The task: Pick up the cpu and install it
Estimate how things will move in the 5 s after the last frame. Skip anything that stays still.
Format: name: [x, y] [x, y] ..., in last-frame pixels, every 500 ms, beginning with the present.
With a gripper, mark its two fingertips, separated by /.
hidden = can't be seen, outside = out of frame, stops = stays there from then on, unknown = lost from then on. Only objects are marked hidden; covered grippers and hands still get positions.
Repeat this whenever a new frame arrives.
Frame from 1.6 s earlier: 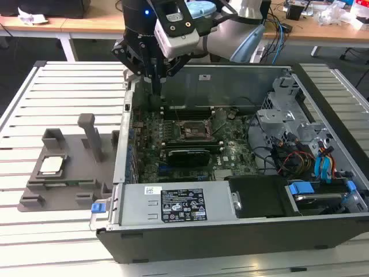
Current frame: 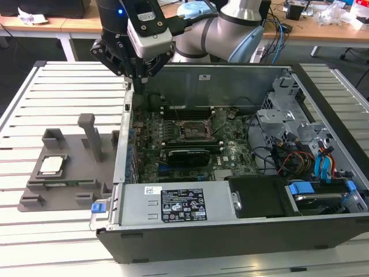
gripper: [143, 95]/[143, 95] [130, 96]/[130, 96] [121, 96]/[121, 96] [111, 96]/[110, 96] [104, 96]/[103, 96] [97, 96]/[96, 96] [90, 96]/[90, 96] [82, 96]/[82, 96] [75, 96]/[75, 96] [68, 97]/[68, 97] [63, 97]/[63, 97]

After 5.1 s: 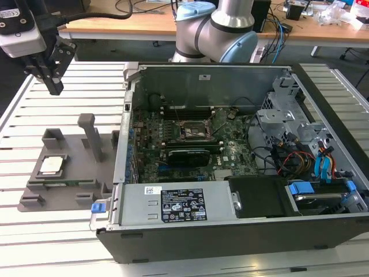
gripper: [62, 97]/[62, 97] [58, 97]/[58, 97] [54, 97]/[53, 97] [48, 97]/[48, 97] [42, 97]/[42, 97] [37, 96]/[36, 96] [35, 100]/[34, 100] [32, 107]/[32, 107] [35, 115]/[35, 115] [38, 119]/[37, 119] [40, 124]/[40, 124]

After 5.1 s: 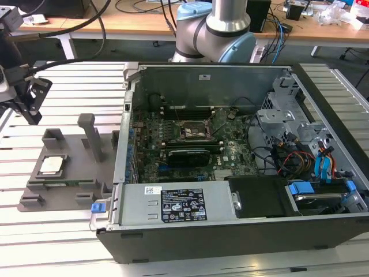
gripper: [41, 125]/[41, 125] [42, 127]/[42, 127] [42, 127]/[42, 127] [42, 127]/[42, 127] [43, 127]/[42, 127] [52, 127]/[32, 127] [57, 128]/[25, 127] [58, 132]/[26, 132] [59, 135]/[28, 134] [60, 137]/[30, 137] [61, 139]/[31, 138]

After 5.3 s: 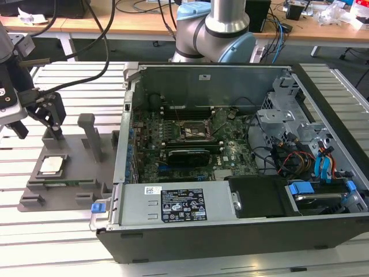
gripper: [61, 139]/[31, 139] [62, 140]/[31, 139] [62, 141]/[32, 141] [63, 142]/[33, 142] [64, 144]/[34, 143] [64, 144]/[35, 144] [65, 145]/[35, 145] [65, 146]/[36, 146] [66, 147]/[37, 147] [67, 149]/[38, 149] [67, 150]/[39, 150]

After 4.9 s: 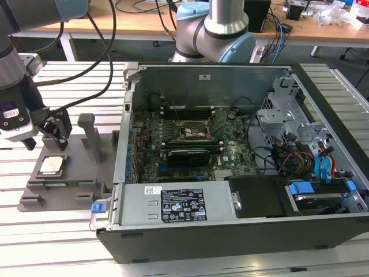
gripper: [67, 150]/[39, 150] [68, 151]/[39, 151] [68, 153]/[40, 152] [69, 154]/[40, 154] [68, 156]/[40, 157] [67, 158]/[39, 160] [67, 162]/[40, 163] [70, 165]/[43, 166] [71, 167]/[44, 169] [68, 168]/[47, 169] [69, 168]/[48, 169]

